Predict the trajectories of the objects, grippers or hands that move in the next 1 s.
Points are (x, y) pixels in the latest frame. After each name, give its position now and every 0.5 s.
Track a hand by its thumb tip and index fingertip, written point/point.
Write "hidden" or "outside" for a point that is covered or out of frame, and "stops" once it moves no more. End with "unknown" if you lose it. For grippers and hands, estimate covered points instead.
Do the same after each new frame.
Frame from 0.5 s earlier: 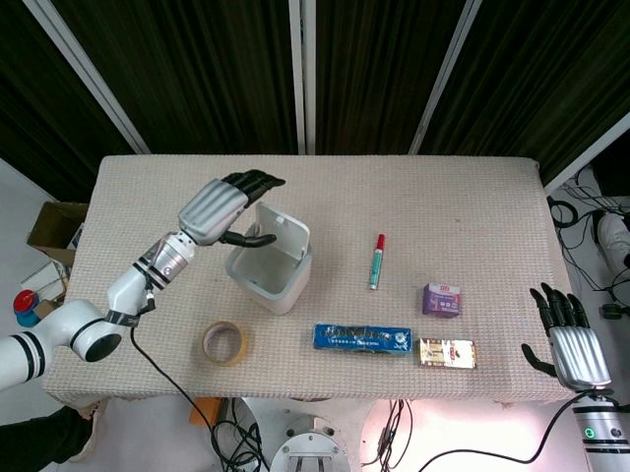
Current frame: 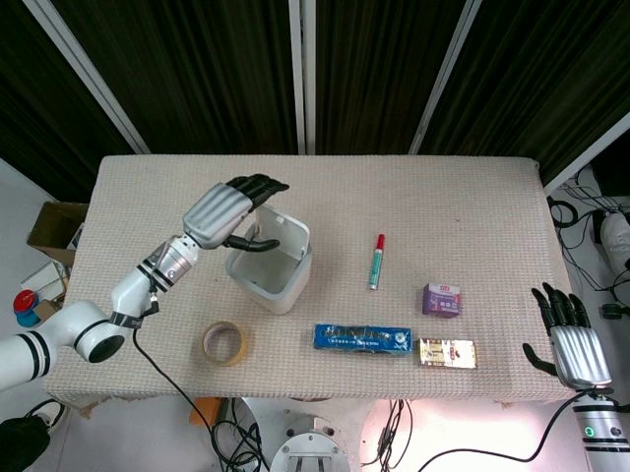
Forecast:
white trash bin lid: (282, 231) (280, 237) (275, 256)
left robot hand: (279, 243)/(288, 187) (287, 270)/(300, 210) (264, 311)/(281, 246)

